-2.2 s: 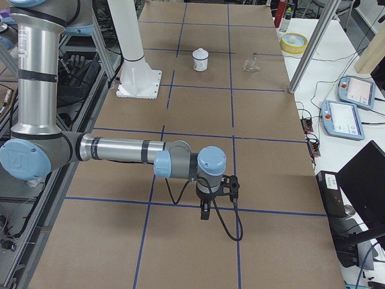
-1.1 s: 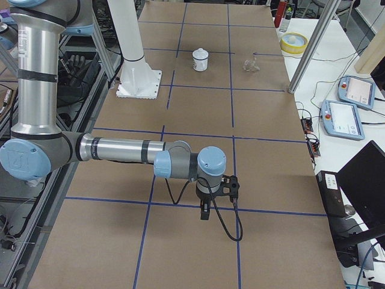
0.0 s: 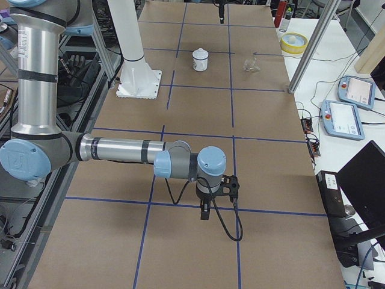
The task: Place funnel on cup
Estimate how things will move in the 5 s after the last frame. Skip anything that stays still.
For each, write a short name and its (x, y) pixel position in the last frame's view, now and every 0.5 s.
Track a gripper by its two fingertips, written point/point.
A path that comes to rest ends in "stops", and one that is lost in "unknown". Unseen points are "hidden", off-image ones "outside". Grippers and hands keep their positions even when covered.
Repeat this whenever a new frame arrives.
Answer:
white round lid: (200, 53) (200, 53) (200, 53) (200, 53) (200, 52) (200, 49) (199, 43) (198, 37) (197, 42) (196, 47) (194, 52)
robot's left gripper: (222, 23)/(221, 26) (210, 41)/(211, 47) (202, 48)/(203, 55) (201, 49)/(202, 56) (200, 52)/(200, 55) (200, 46)/(201, 49) (200, 31)/(200, 33) (199, 36)/(198, 39) (196, 48)/(195, 50) stops

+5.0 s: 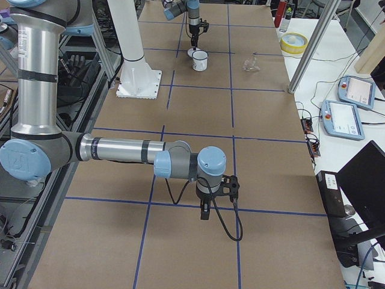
clear funnel: (251, 65) (251, 65) (251, 65) (251, 65) (251, 65) (251, 65) (251, 65) (254, 58) (253, 48) (232, 41) (210, 35)
robot's left gripper: (195, 50)/(194, 52) (197, 44)/(195, 50) (212, 41)/(217, 43) (230, 52)/(239, 49) (241, 61)/(252, 56) (248, 64)/(258, 59) (254, 63)/(257, 62) (260, 56)/(261, 56) (261, 43)/(261, 42) (237, 30)/(238, 30) (213, 37)/(213, 37)

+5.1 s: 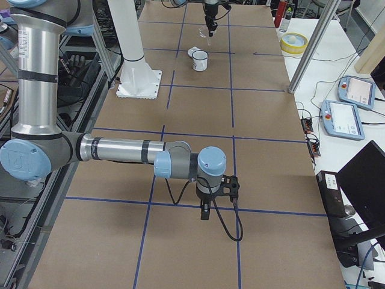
clear funnel: (205, 33) (203, 42) (201, 50) (200, 52) stops
robot's left gripper: (209, 39)/(209, 39) (202, 49)/(202, 50) (201, 58)/(201, 58) (200, 60)/(200, 60) (199, 60)/(200, 61) (199, 58)/(200, 62) (204, 42)/(204, 49) (220, 16)/(218, 22) outside/(220, 0) outside outside

